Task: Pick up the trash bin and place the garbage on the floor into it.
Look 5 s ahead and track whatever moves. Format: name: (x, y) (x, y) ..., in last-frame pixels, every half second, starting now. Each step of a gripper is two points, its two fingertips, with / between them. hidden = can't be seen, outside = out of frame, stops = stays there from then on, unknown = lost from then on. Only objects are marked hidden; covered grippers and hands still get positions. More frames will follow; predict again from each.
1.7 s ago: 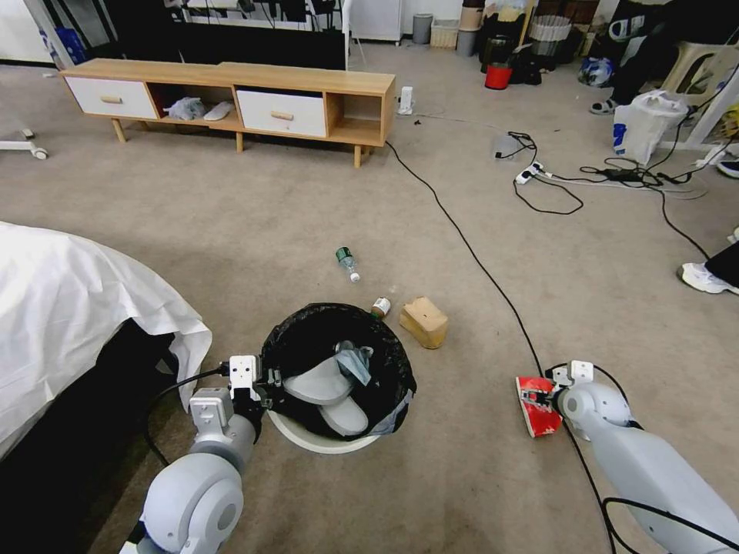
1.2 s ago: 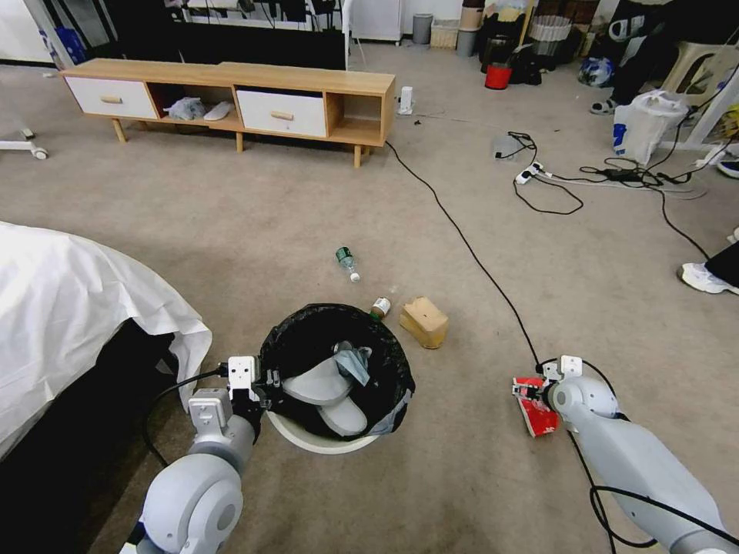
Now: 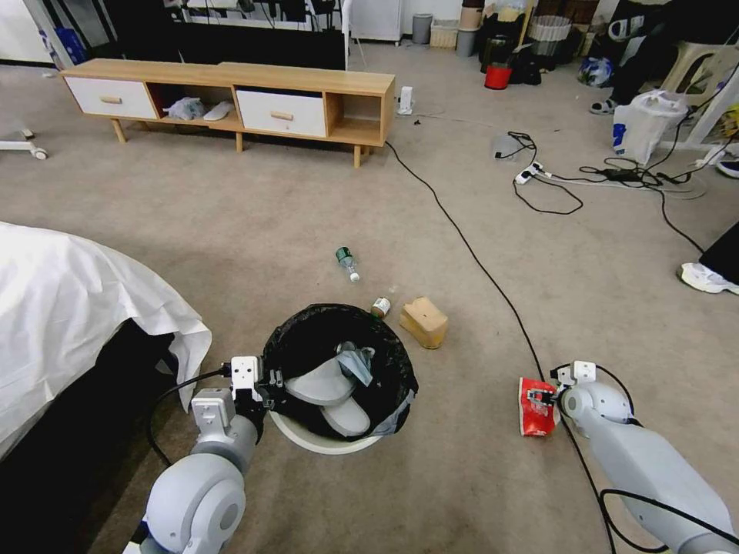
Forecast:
white trash bin with black liner: (341, 379) (340, 378) (340, 378) (341, 377) (342, 377) (348, 386) (360, 399) (382, 406) (423, 396) (459, 369) (468, 348)
red and white paper bag: (538, 407) (534, 406) (531, 404) (532, 402) (539, 394) (551, 343) (538, 262) (493, 200) (453, 186) (443, 221) (434, 284)
robot's left gripper: (279, 359)/(279, 359) (276, 358)/(277, 358) (278, 358)/(278, 358) (277, 357)/(278, 357) (281, 358)/(281, 358) (285, 369)/(286, 369) (300, 380)/(300, 380) (322, 384)/(322, 384) (362, 376)/(362, 376) (397, 339)/(398, 339) (401, 326)/(402, 325)
robot's right gripper: (573, 402)/(532, 394) (557, 401)/(520, 395) (544, 398)/(529, 395) (536, 396)/(536, 396) (547, 390)/(546, 390) (569, 337)/(569, 337) (563, 239)/(562, 239) (510, 194)/(510, 195) (478, 179)/(478, 180) (468, 228)/(468, 229) (455, 285)/(455, 286)

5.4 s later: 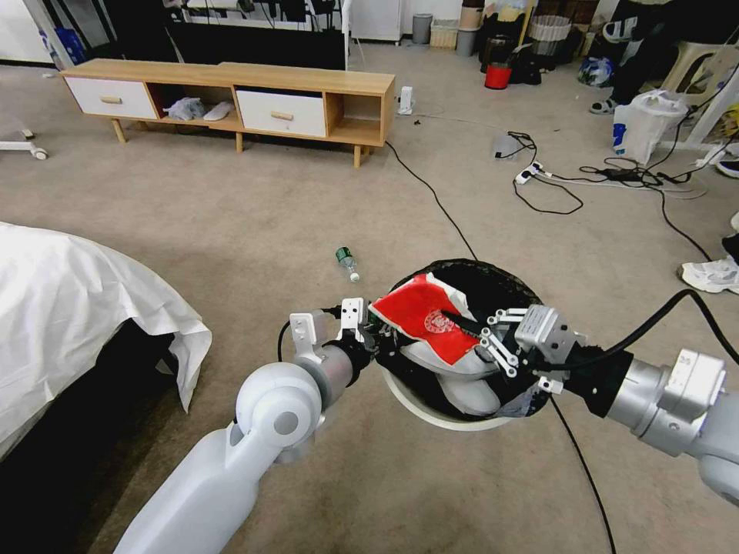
white trash bin with black liner: (462, 345) (461, 358) (462, 377) (459, 381) (453, 376) (453, 374) (455, 374) (455, 370) (452, 368) (446, 367) (439, 369)
red and white paper bag: (426, 316) (430, 327) (449, 313) (455, 311) (451, 316) (451, 317) (446, 340) (440, 345) (438, 346) (432, 349) (421, 350)
robot's left gripper: (401, 323)/(401, 323) (394, 337)/(395, 337) (387, 353)/(387, 353) (388, 349)/(388, 349) (385, 348)/(385, 348) (386, 345)/(387, 345) (389, 343)/(390, 343) (390, 341)/(391, 341) (385, 347)/(386, 347) (376, 351)/(377, 351) (371, 353)/(371, 353)
robot's right gripper: (449, 316)/(449, 316) (454, 323)/(454, 324) (473, 305)/(472, 305) (473, 320)/(472, 320) (470, 320)/(469, 320) (466, 321)/(462, 327) (464, 319)/(443, 354) (462, 318)/(435, 360) (468, 296)/(438, 342) (470, 283)/(438, 332) (473, 276)/(440, 328)

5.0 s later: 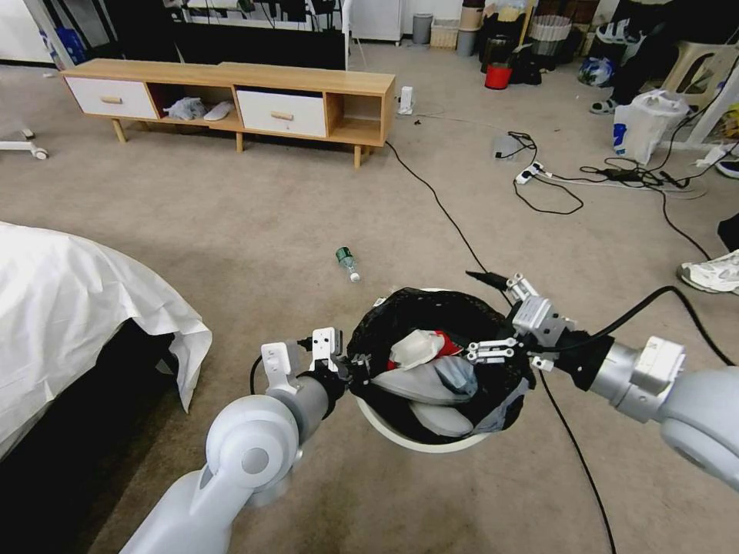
white trash bin with black liner: (439, 369) (400, 375) (350, 367) (313, 379) (303, 375) (300, 375) (301, 376) (296, 373) stops
red and white paper bag: (421, 350) (387, 356) (339, 347) (304, 357) (295, 352) (291, 350) (292, 351) (287, 348) stops
brown paper bag: hidden (424, 322) (424, 322) (424, 322) (424, 322) (424, 322) (424, 322) (424, 322) (424, 323) (426, 332) (429, 344)
robot's left gripper: (371, 353)/(371, 353) (335, 360)/(336, 360) (289, 357)/(290, 357) (249, 370)/(249, 370) (238, 367)/(238, 367) (234, 371)/(235, 371) (234, 370)/(235, 370) (231, 367)/(232, 367) stops
robot's right gripper: (473, 276)/(440, 328) (519, 226)/(470, 275) (565, 223)/(504, 261) (588, 236)/(521, 265) (597, 260)/(527, 287) (597, 275)/(526, 301) (590, 282)/(521, 307) (586, 286)/(519, 310) stops

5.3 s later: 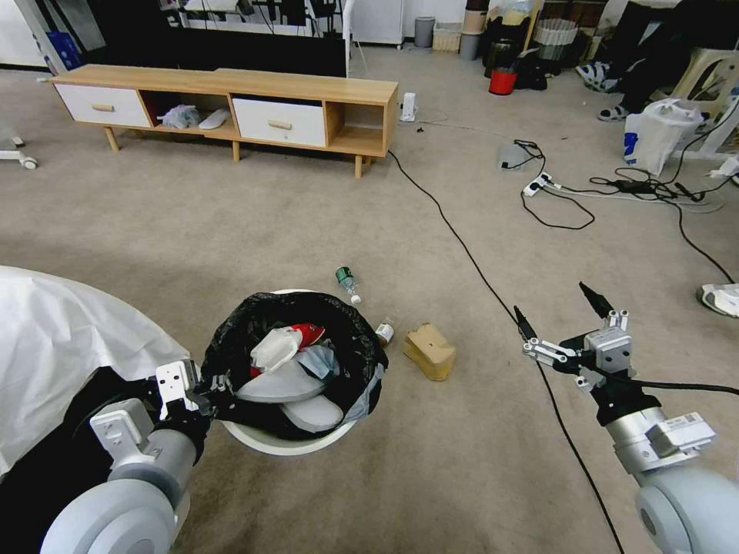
brown paper bag: (431, 351) (433, 364) (436, 381) (441, 401) (448, 424) (462, 454) (469, 475) (472, 482) stops
robot's left gripper: (228, 365)/(228, 365) (229, 365)/(229, 365) (229, 366)/(229, 365) (228, 365)/(229, 365) (228, 365)/(229, 365) (228, 364)/(228, 364) (228, 364)/(229, 364) (228, 366)/(229, 366) (237, 369)/(238, 369) (241, 372)/(242, 372) (242, 374)/(242, 373)
robot's right gripper: (583, 289)/(517, 311) (581, 290)/(516, 312) (579, 291)/(515, 313) (576, 292)/(513, 314) (573, 294)/(510, 317) (572, 295)/(510, 317) (572, 294)/(510, 316) (571, 300)/(509, 321) (570, 330)/(515, 347) (571, 350)/(519, 357) (545, 400)/(497, 403)

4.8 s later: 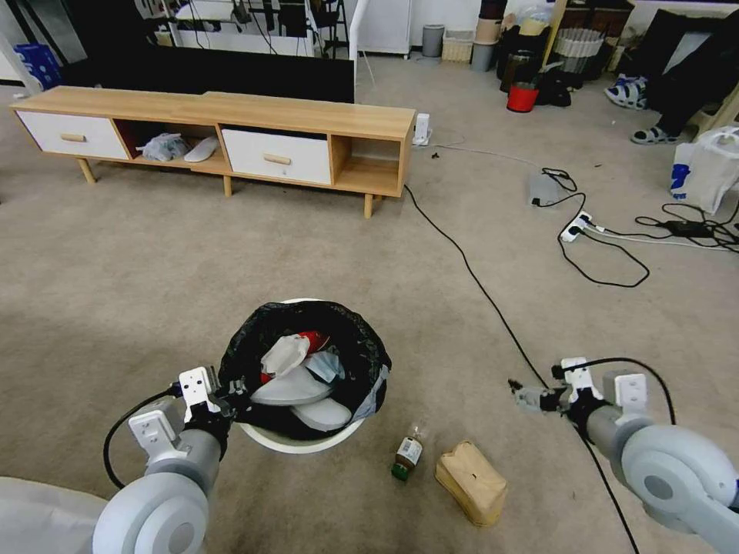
white trash bin with black liner: (305, 375) (303, 373) (301, 374) (293, 370) (285, 367) (281, 365) (280, 365) (280, 365) (283, 367) (292, 373) (305, 382)
red and white paper bag: (292, 354) (290, 352) (289, 354) (281, 350) (274, 346) (271, 345) (269, 344) (270, 345) (272, 346) (281, 351) (293, 361)
brown paper bag: (472, 482) (472, 482) (472, 482) (472, 483) (472, 483) (478, 481) (484, 478) (484, 477) (482, 474) (492, 445) (526, 381)
robot's left gripper: (241, 372)/(242, 372) (240, 370)/(240, 370) (239, 371)/(240, 371) (231, 368)/(232, 368) (222, 364)/(222, 364) (214, 365)/(215, 364) (216, 365)/(217, 364) (216, 365)/(217, 365) (218, 366)/(219, 366) (229, 369)/(229, 368) (242, 374)/(243, 374)
robot's right gripper: (561, 376)/(512, 380) (527, 422)/(481, 421) (500, 439)/(456, 439) (502, 463)/(458, 466) (485, 474)/(443, 481) (486, 478)/(444, 486) (501, 473)/(459, 480) (497, 471)/(462, 477) (479, 469)/(469, 470) (483, 450)/(483, 450) (528, 383)/(528, 383)

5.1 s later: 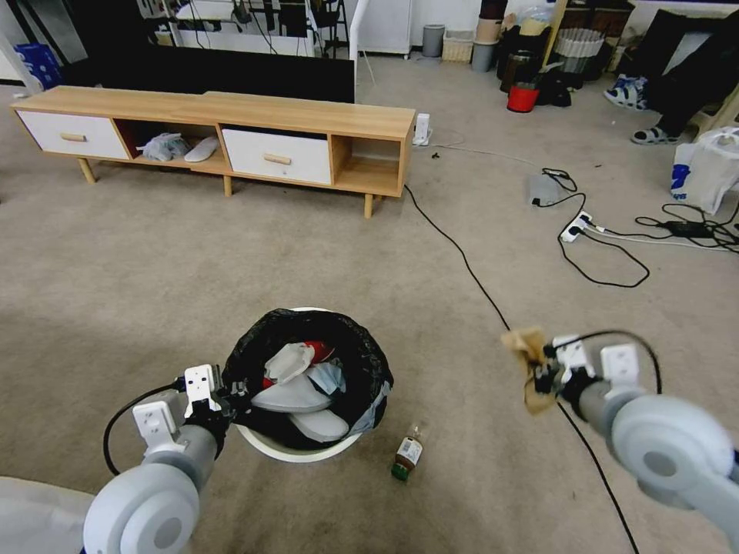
white trash bin with black liner: (307, 384) (325, 389) (345, 390) (375, 384) (403, 378) (413, 373) (410, 366) (403, 361) (408, 359) (418, 360) (423, 361)
red and white paper bag: (296, 362) (315, 371) (336, 374) (366, 368) (393, 363) (401, 357) (395, 349) (391, 342) (396, 338) (402, 337) (403, 335)
brown paper bag: (532, 368) (511, 303) (484, 254) (445, 244) (415, 270) (404, 304) (407, 318) (418, 322) (428, 323) (430, 334) (430, 349)
robot's left gripper: (244, 375)/(245, 374) (260, 378)/(261, 378) (286, 382)/(287, 382) (314, 367)/(315, 367) (346, 360)/(347, 360) (354, 355)/(355, 355) (350, 345)/(350, 345) (343, 340)/(343, 340) (351, 335)/(351, 335) (357, 332)/(357, 332) (362, 326)/(362, 326)
robot's right gripper: (533, 364)/(532, 364) (528, 293)/(527, 293) (484, 256)/(484, 256) (449, 251)/(449, 251) (418, 286)/(418, 286) (410, 317)/(409, 317) (411, 329)/(411, 329) (423, 330)/(422, 330) (433, 327)/(433, 327) (433, 341)/(433, 341) (434, 354)/(434, 354)

